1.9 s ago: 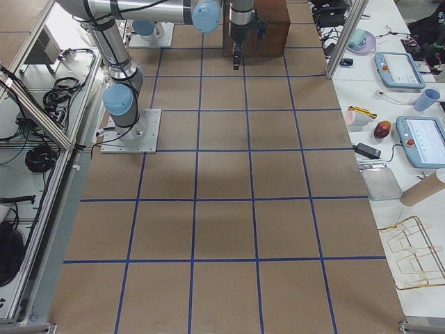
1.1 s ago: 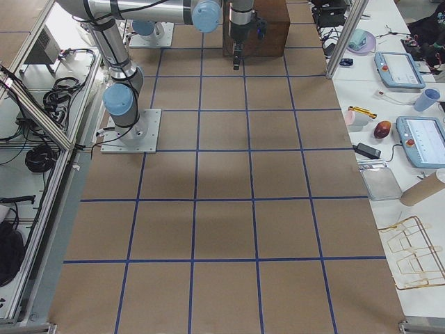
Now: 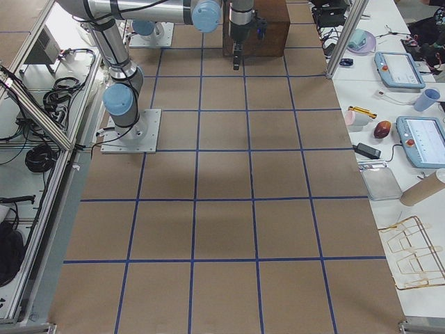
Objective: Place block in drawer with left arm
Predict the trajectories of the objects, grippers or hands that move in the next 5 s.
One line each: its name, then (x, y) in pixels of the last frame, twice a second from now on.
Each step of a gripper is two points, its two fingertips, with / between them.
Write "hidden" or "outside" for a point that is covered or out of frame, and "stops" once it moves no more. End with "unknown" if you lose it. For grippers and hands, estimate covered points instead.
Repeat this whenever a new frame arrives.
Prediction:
robot's left gripper: outside outside outside outside outside outside outside (245, 1)/(247, 3) (245, 4)/(247, 5) stops

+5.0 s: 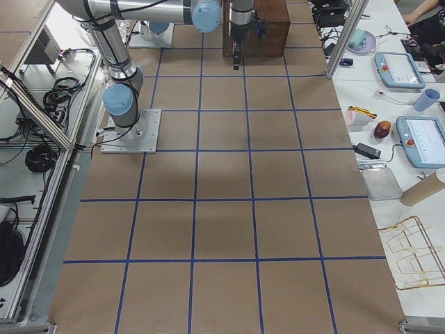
robot's left gripper: (243, 7)/(245, 8) (244, 6)/(246, 7) (242, 4)/(245, 5) (242, 3)/(244, 4) (242, 2)/(244, 3) (242, 1)/(244, 2) outside/(243, 2) outside/(243, 1) stops

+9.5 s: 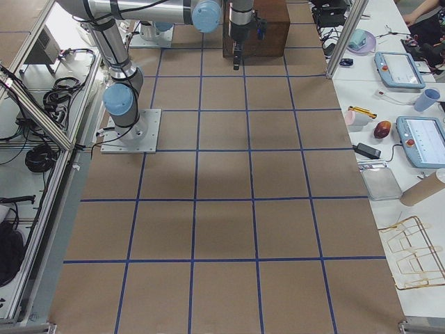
robot's left gripper: outside outside outside outside/(237, 1) outside/(237, 1) outside outside outside outside outside outside

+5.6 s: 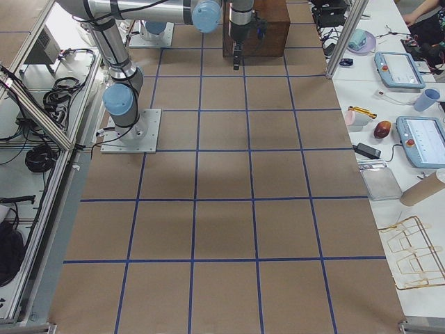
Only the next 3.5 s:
robot's left gripper: outside/(243, 1) outside outside outside outside outside outside outside

